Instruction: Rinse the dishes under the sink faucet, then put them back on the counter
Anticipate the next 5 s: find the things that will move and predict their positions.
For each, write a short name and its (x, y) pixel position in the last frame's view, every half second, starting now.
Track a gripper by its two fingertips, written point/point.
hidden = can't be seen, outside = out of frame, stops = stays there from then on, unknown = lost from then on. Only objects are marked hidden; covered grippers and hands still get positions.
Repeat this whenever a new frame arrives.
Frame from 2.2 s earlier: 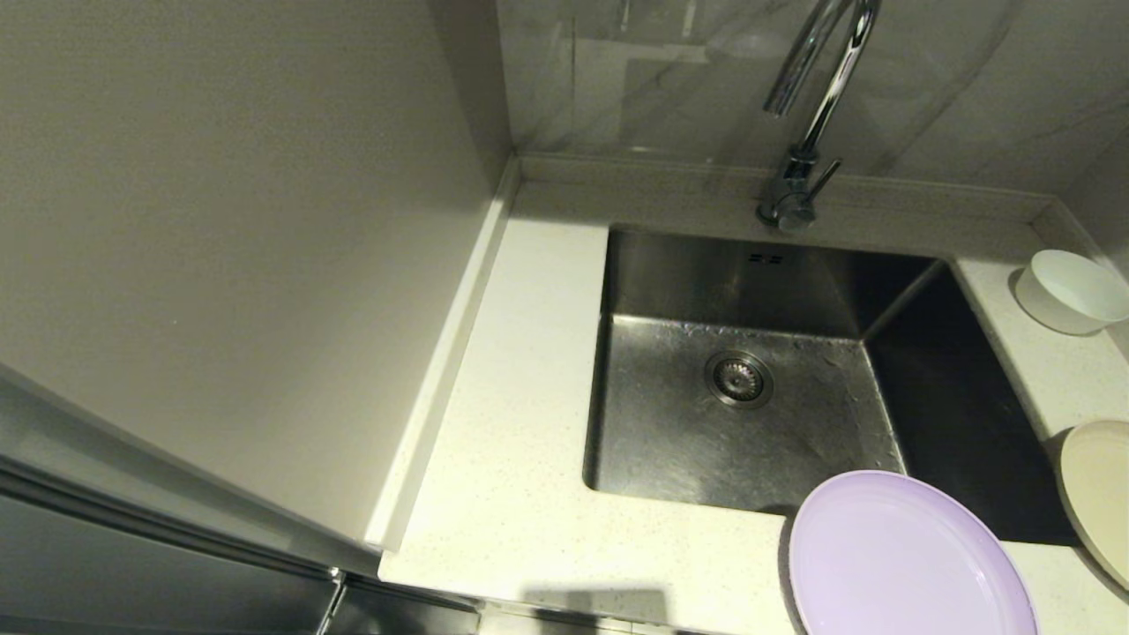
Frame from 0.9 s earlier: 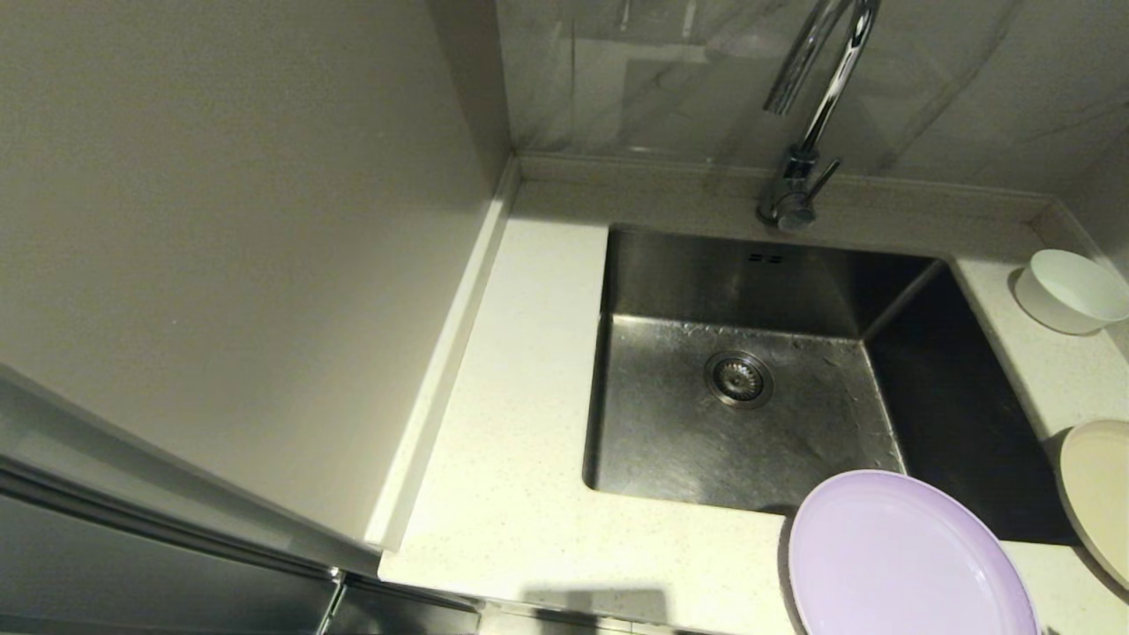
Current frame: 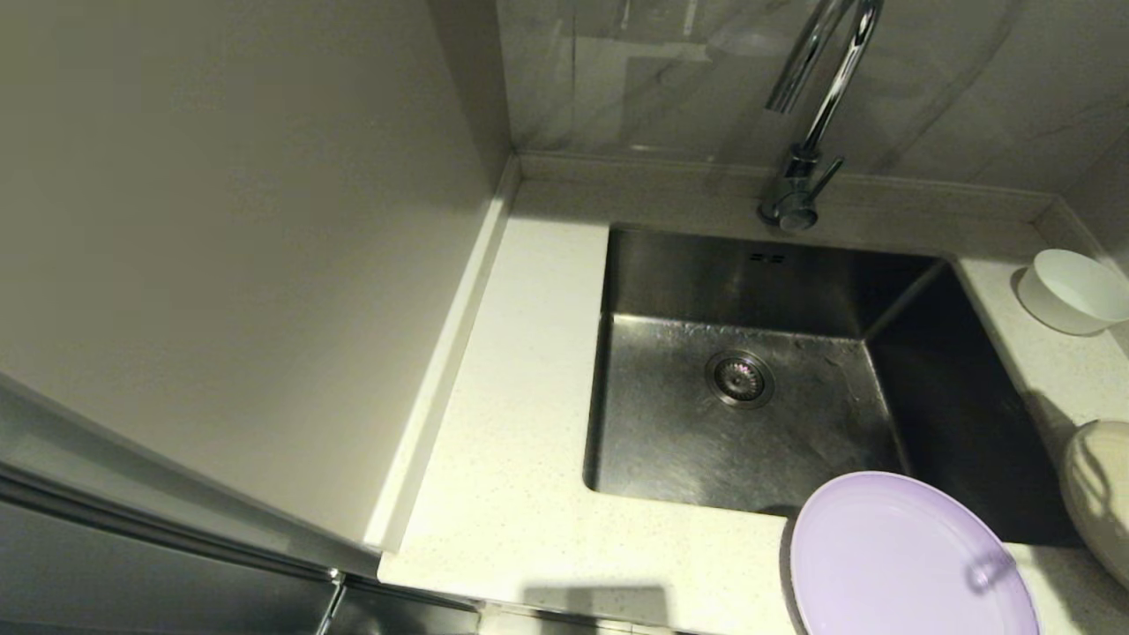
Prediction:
small white bowl: (1073, 293) (1073, 293) (1073, 293) (1073, 293) (1073, 293) (1072, 283) (1025, 278) (946, 289) (897, 323) (864, 348) (861, 355)
robot's right gripper: outside (1126, 246)/outside (1066, 288)/outside (1031, 308)/(1109, 284) (1023, 312)/(1079, 292) (1038, 291)/(1040, 290) (1006, 278)/(1008, 278) (914, 311)/(915, 310) (876, 366)/(877, 365) (828, 358)/(829, 357) (833, 358)/(834, 357)

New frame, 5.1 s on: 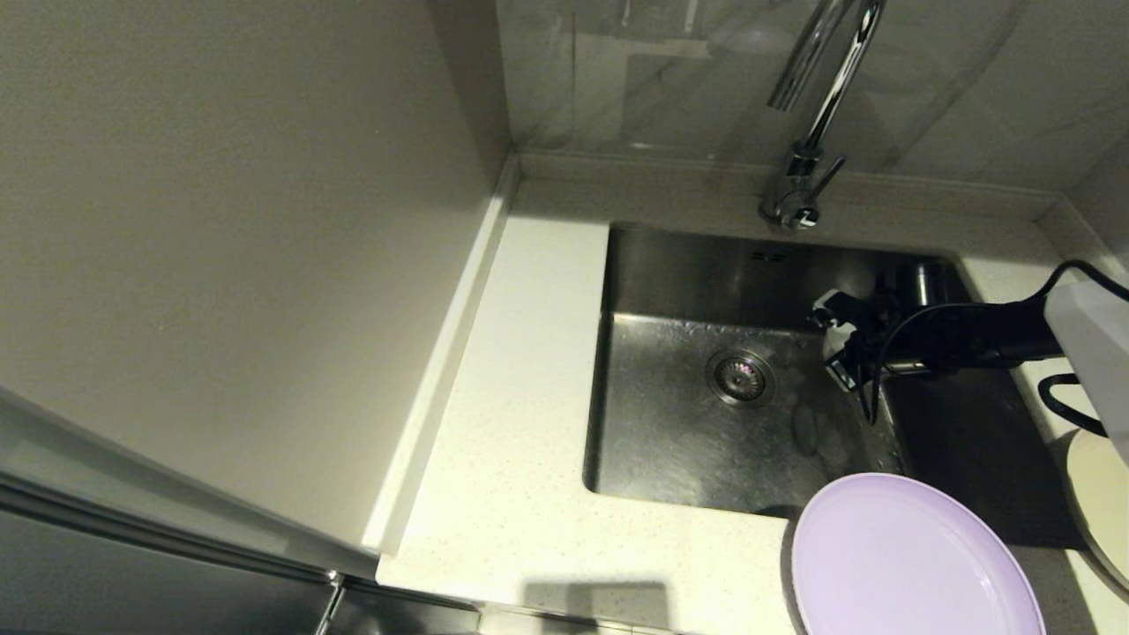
robot's right gripper: (833, 366)/(834, 366) (825, 376)/(835, 369) (823, 364)/(856, 340) (869, 282)/(925, 252) (1024, 293)/(1082, 270) outside (1122, 457)/outside (1098, 517)/outside (1052, 488)/outside (1037, 497)/outside (1035, 505)/outside

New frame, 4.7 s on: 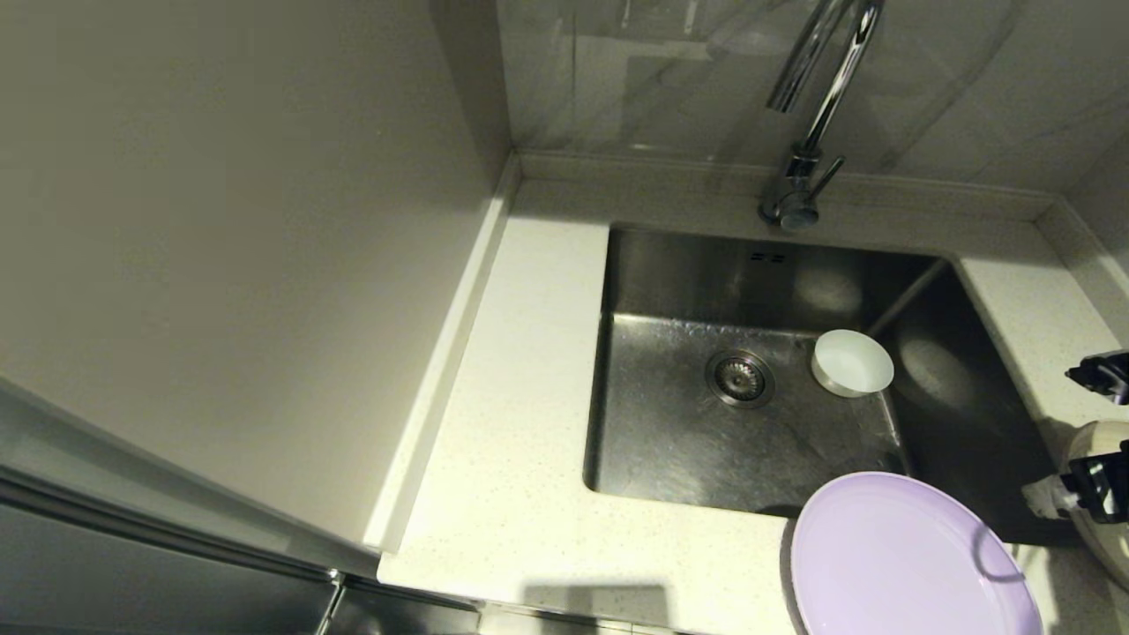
beige plate: (1126, 508) (1126, 508) (1126, 508) (1126, 507) (1127, 499) (1118, 470) (1077, 397) (993, 325) (845, 296) (764, 328) (746, 302)
robot's right gripper: (1036, 501)/outside (1035, 509)/outside (1036, 518)/outside (1056, 518)/(1127, 506) (1090, 510)/(1094, 510) (1087, 497)/(1090, 496) (1047, 444)/(1049, 442) (954, 374)/(956, 372) (820, 364)/(821, 362) (737, 392)/(739, 390) (707, 376)/(709, 374)

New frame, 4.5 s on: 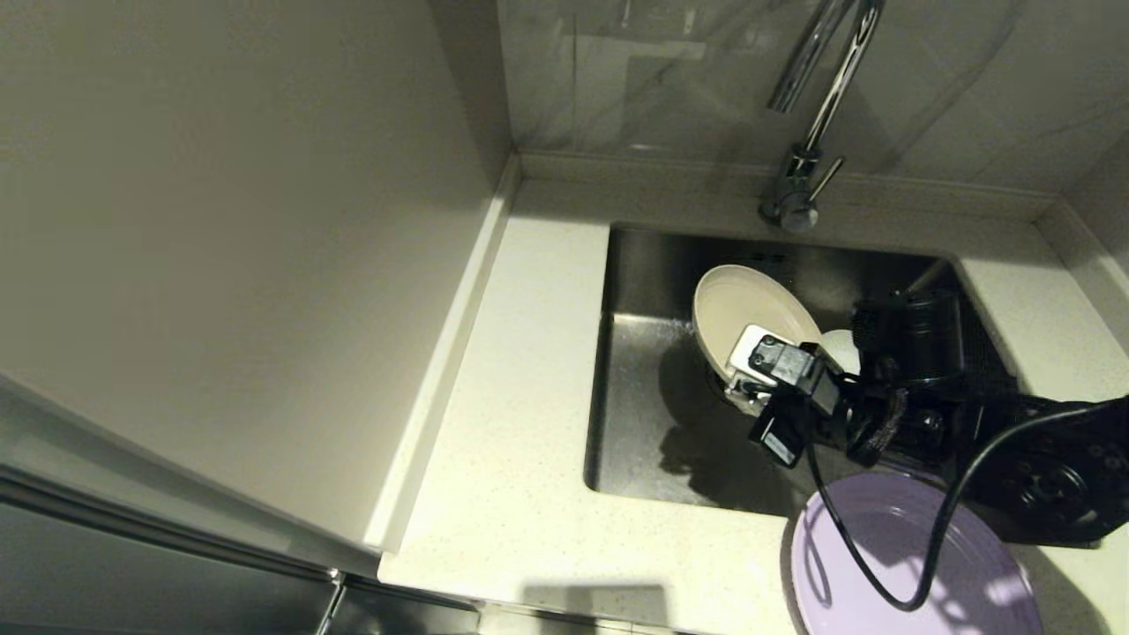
beige plate: (759, 330) (745, 301) (732, 278) (723, 297) (715, 302) (708, 304) (700, 307) (710, 318) (713, 333) (709, 355) (712, 370)
robot's right gripper: (734, 394)/(735, 392) (707, 374)/(708, 372) (703, 345)/(704, 344) (703, 390)/(703, 388) (699, 371)/(699, 370) (701, 375)/(701, 373) (709, 375)/(708, 373) (719, 384)/(719, 382) (721, 397)/(721, 395) (721, 409)/(715, 389) (722, 400)/(712, 352)

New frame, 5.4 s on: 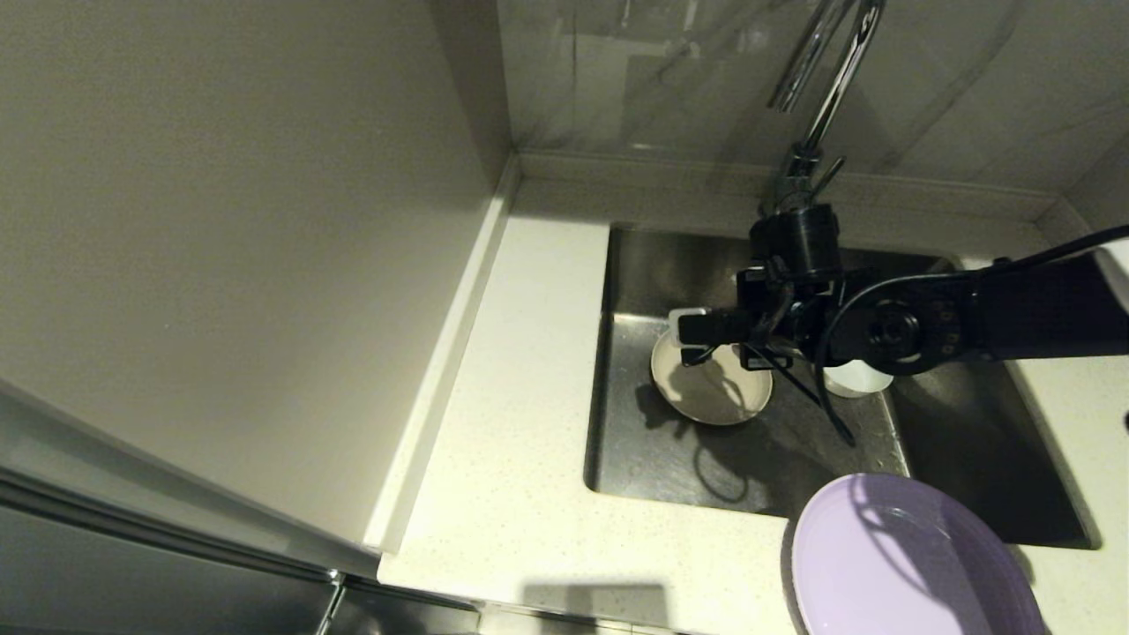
purple plate: (916, 582) (916, 582) (916, 582) (916, 582) (916, 582) (916, 582) (916, 582) (916, 582) (909, 564) (901, 542) (893, 520)
robot's right gripper: (742, 355)/(738, 292) (842, 339)/(856, 290) (1023, 361)/(1024, 359) (1100, 526)/(1111, 512) (1065, 572)/(1098, 511) (1011, 538)/(1045, 462) (983, 554)/(1008, 470) (968, 578)/(986, 491) (958, 541)/(967, 497) (944, 479)/(945, 474) (907, 436)/(909, 431)

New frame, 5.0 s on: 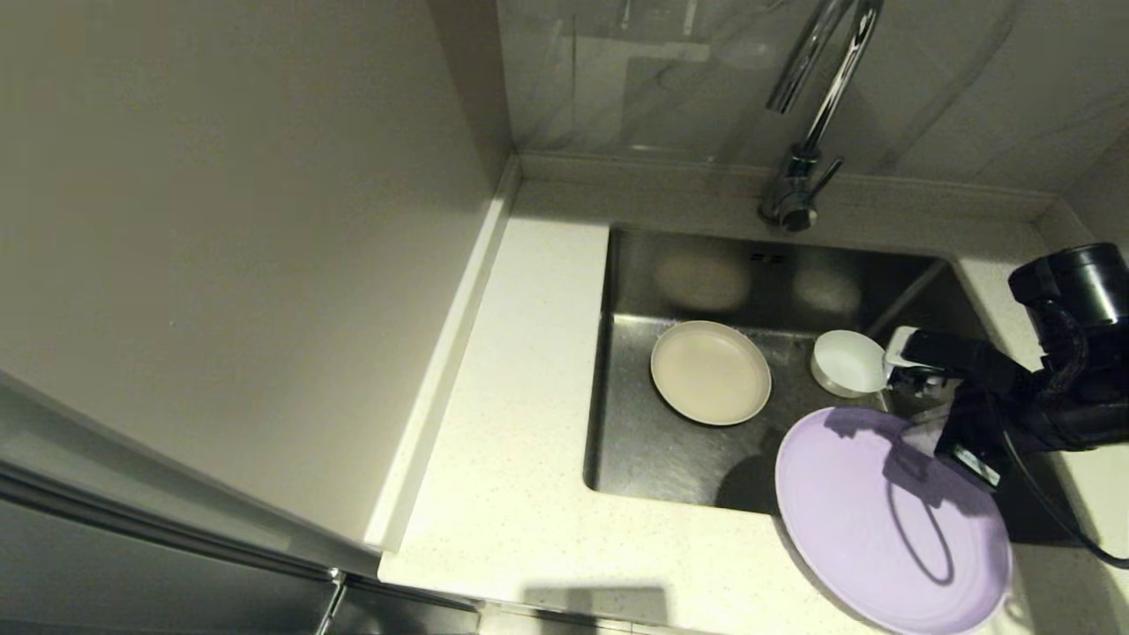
purple plate: (893, 520) (843, 457) (815, 432) (806, 427) (819, 423) (827, 458) stops
robot's right gripper: (907, 436)/(909, 431) (876, 386)/(877, 385) (860, 374)/(862, 372) (859, 384)/(861, 383) (872, 384)/(874, 382) (855, 392)/(889, 367) (856, 363)/(909, 332) (907, 336)/(983, 299) (983, 243)/(1062, 234) (1025, 206)/(1028, 206) (997, 194)/(999, 194)

